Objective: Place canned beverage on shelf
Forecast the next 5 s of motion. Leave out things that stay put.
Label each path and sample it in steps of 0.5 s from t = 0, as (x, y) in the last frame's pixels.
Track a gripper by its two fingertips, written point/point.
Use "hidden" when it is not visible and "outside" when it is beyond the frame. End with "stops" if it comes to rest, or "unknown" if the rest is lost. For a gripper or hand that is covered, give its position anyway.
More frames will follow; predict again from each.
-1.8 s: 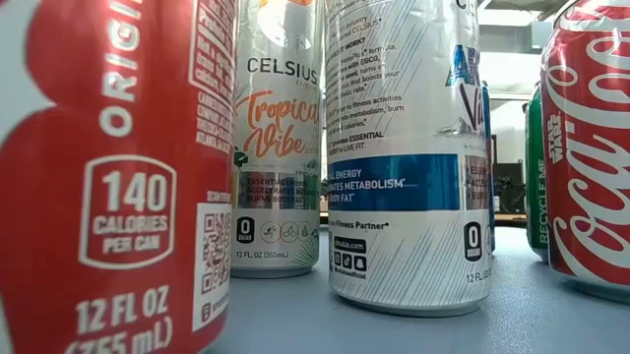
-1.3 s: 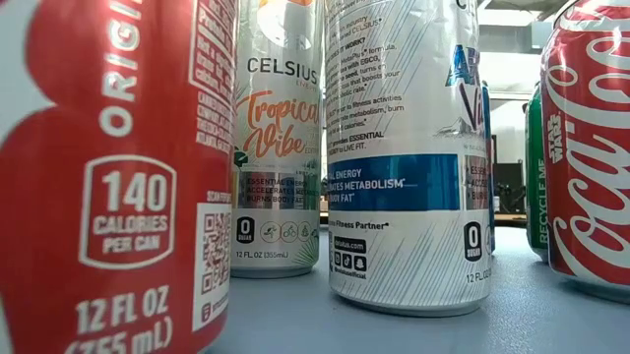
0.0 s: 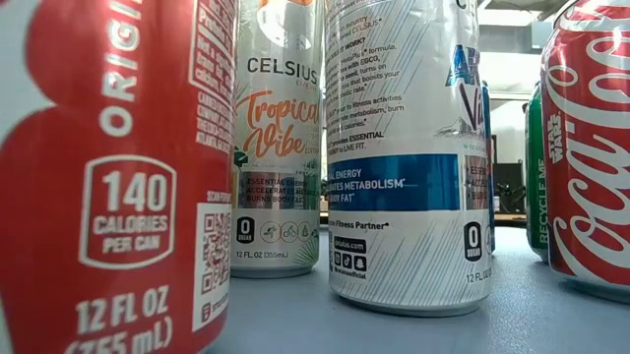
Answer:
black robot gripper: outside outside outside outside outside outside outside outside (458, 47)/(401, 47) (457, 67)/(408, 67) (456, 87)/(416, 87)

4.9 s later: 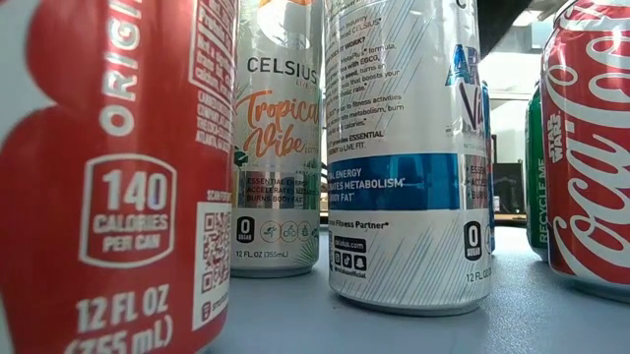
blue beverage can: (457, 168) (457, 168) (458, 159) (461, 124) hidden hidden hidden hidden hidden hidden hidden
black robot gripper: (457, 84)/(413, 84) (454, 97)/(428, 97) (454, 97)/(439, 97) (457, 84)/(441, 84) outside outside outside outside outside outside outside

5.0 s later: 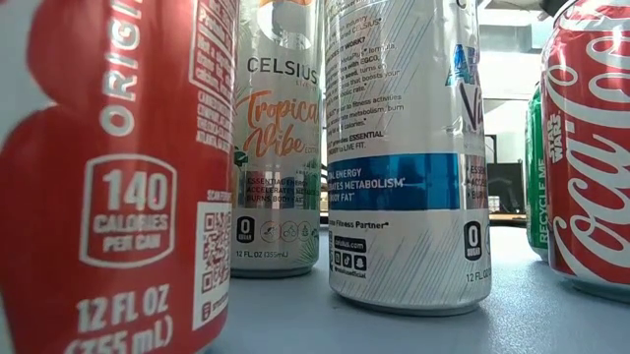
black robot gripper: outside outside outside (430, 65)/(411, 65) (424, 67)/(404, 67) (415, 67)/(395, 67) (400, 60)/(380, 60) (387, 54)/(367, 54) (375, 52)/(356, 52) (364, 50)/(344, 50) (357, 49)/(337, 49)

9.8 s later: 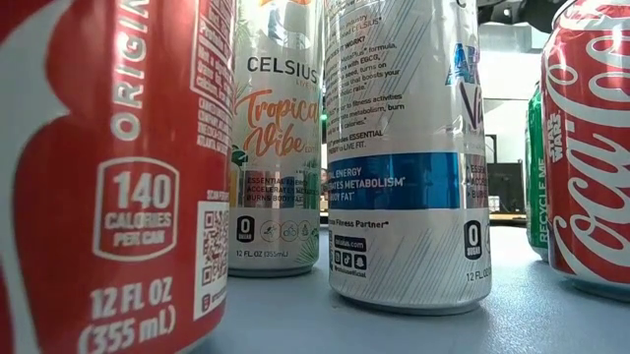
black robot gripper: (349, 49)/(330, 49) (349, 49)/(330, 49) (349, 49)/(330, 49) (349, 49)/(330, 49) (349, 49)/(330, 49) (349, 49)/(330, 49) (346, 33)/(326, 33) outside outside outside outside

